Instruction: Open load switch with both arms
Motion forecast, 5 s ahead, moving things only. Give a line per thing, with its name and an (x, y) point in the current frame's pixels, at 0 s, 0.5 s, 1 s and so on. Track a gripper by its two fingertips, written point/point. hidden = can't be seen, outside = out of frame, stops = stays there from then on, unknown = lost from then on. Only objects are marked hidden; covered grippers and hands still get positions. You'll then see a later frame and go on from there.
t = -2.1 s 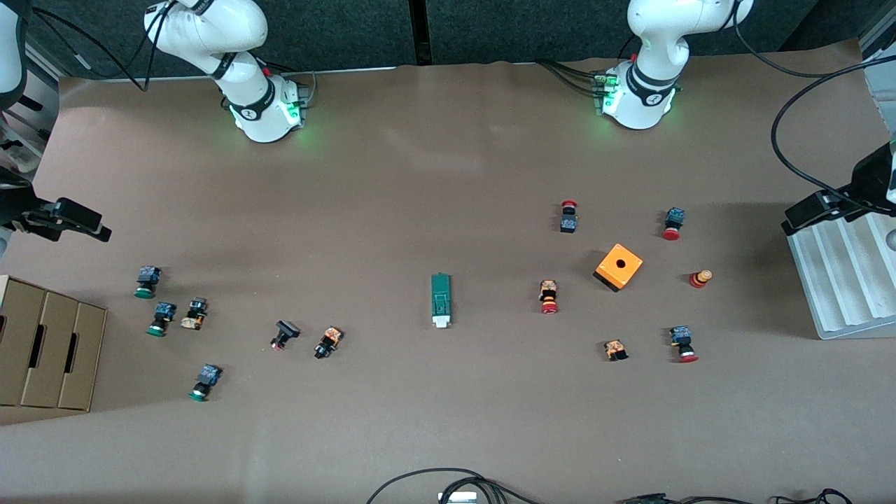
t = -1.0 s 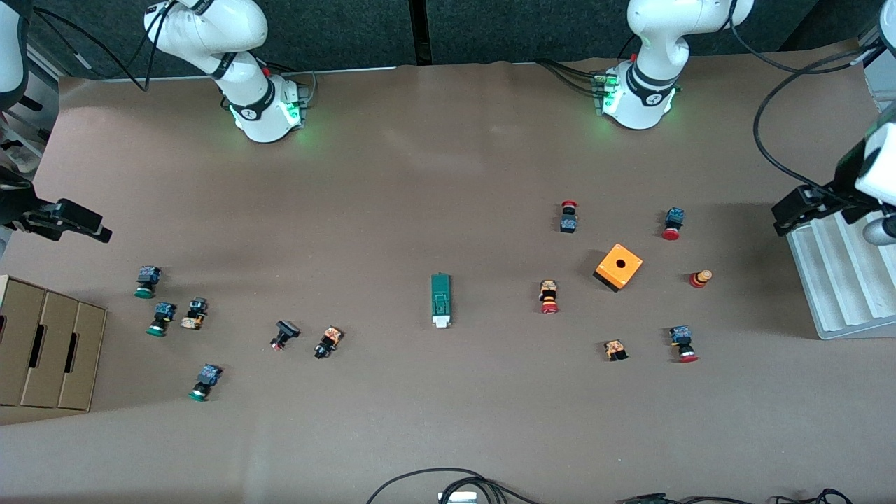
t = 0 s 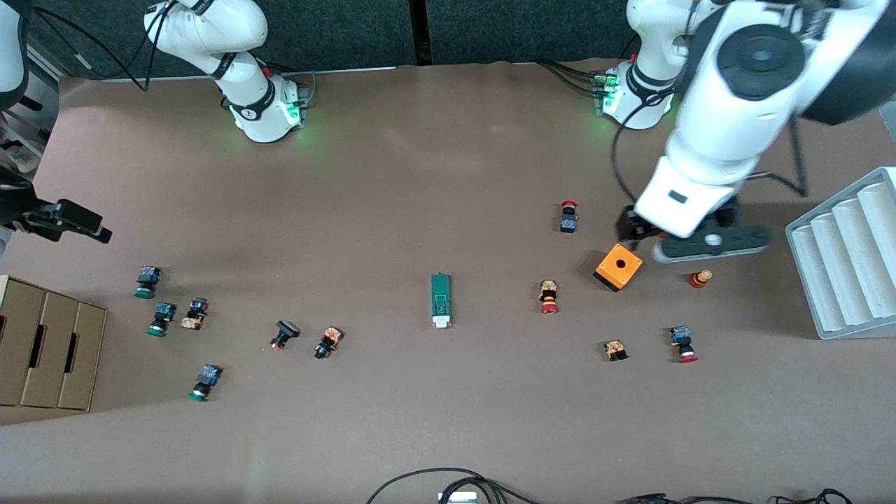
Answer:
robot's left gripper: (633, 246)/(691, 239) (589, 251)/(648, 245) (483, 247)/(535, 237) (442, 265)/(490, 258) (413, 273)/(455, 270) (417, 286)/(456, 285) (424, 293)/(461, 292) (422, 291)/(458, 290) stops
robot's right gripper: (61, 237)/(107, 239) (61, 237)/(107, 239) (60, 237)/(106, 239) (59, 237)/(105, 239) (52, 238)/(97, 241) (67, 248)/(111, 251) (103, 264)/(148, 262) (160, 295)/(203, 300) (228, 307)/(268, 322) (296, 309)/(330, 332) (372, 307)/(396, 338)

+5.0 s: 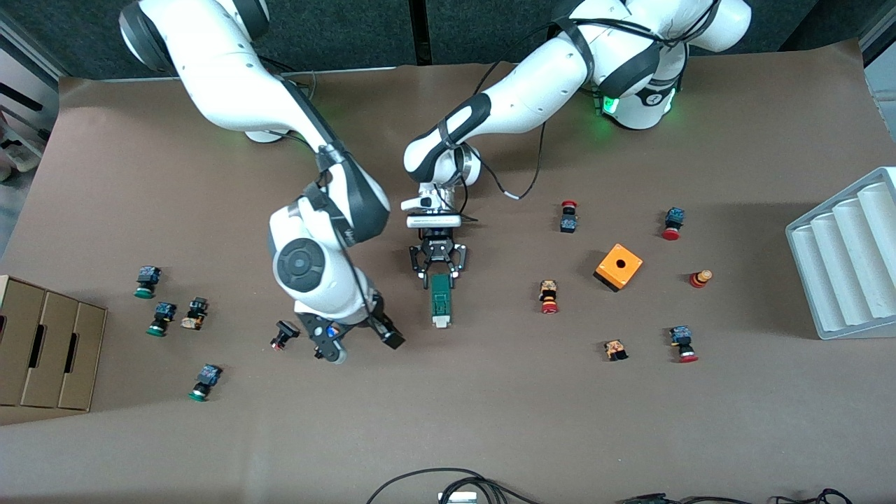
robot's right gripper: (373, 307)/(397, 338) (417, 305)/(432, 340) (433, 307)/(443, 341) (436, 301)/(444, 335) (436, 299)/(444, 333) (438, 304)/(445, 336) (443, 310)/(447, 329) (435, 317)/(438, 337) (441, 313)/(443, 333) stops

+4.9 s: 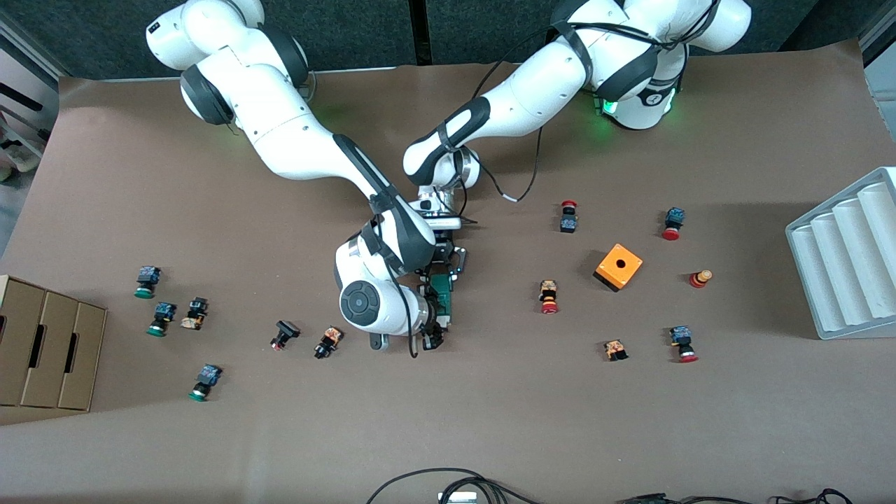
robot's right gripper: (442, 310)/(444, 330) (443, 310)/(445, 328) (444, 313)/(445, 328) (443, 312)/(444, 327) (443, 311)/(445, 326) (444, 309)/(445, 323) (446, 304)/(448, 318) (447, 300)/(449, 313) stops

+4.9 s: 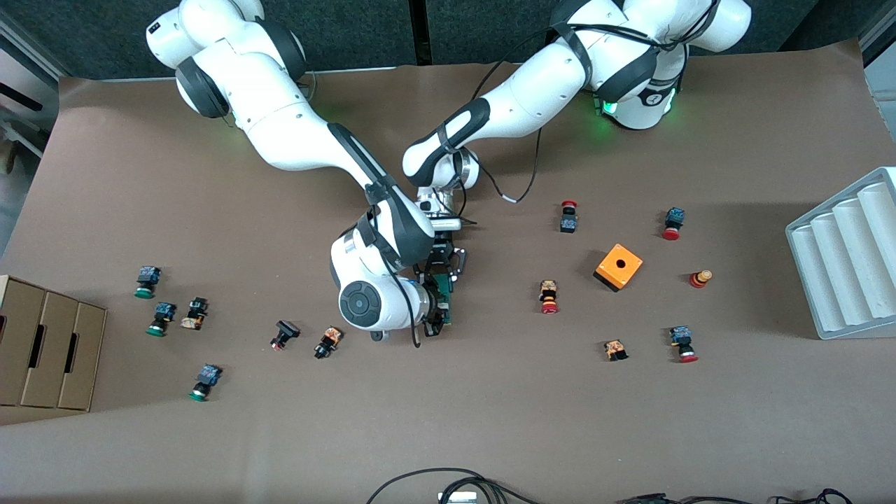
robot's right gripper: (442, 298)/(444, 310) (438, 291)/(440, 303) (439, 286)/(441, 298) (438, 282)/(441, 294) (438, 279)/(441, 290) (439, 278)/(442, 289) (440, 278)/(443, 289) (434, 281)/(438, 301) (370, 292)/(387, 330) (247, 272)/(278, 301) (129, 232)/(172, 240)

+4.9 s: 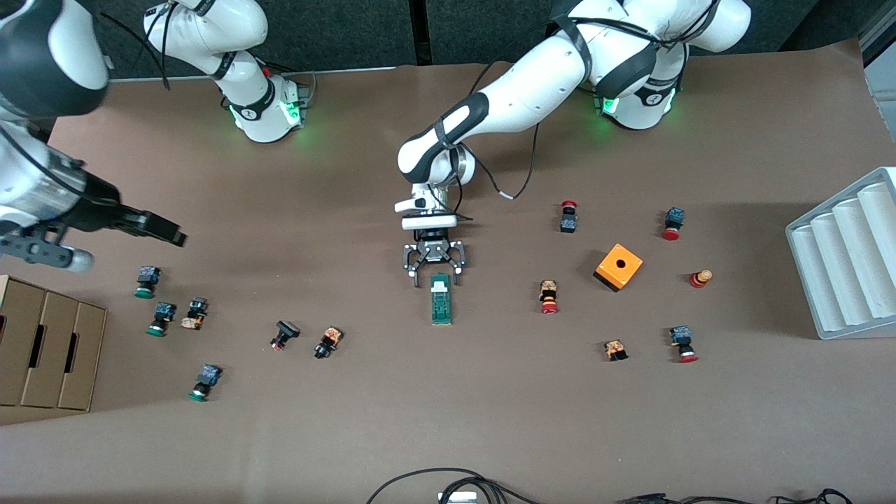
robot's left gripper: (418, 289)/(454, 286) (413, 280)/(451, 276) (404, 265)/(444, 258) (400, 229)/(446, 222) (432, 205)/(485, 199) (482, 202)/(542, 200) (597, 247)/(660, 248) (710, 286)/(768, 283) (693, 280)/(748, 277) (729, 309)/(779, 305) (738, 297)/(792, 295)
robot's right gripper: (139, 232)/(180, 242) (91, 239)/(139, 240) (72, 243)/(121, 245) (68, 251)/(118, 254) (70, 252)/(119, 255) stops

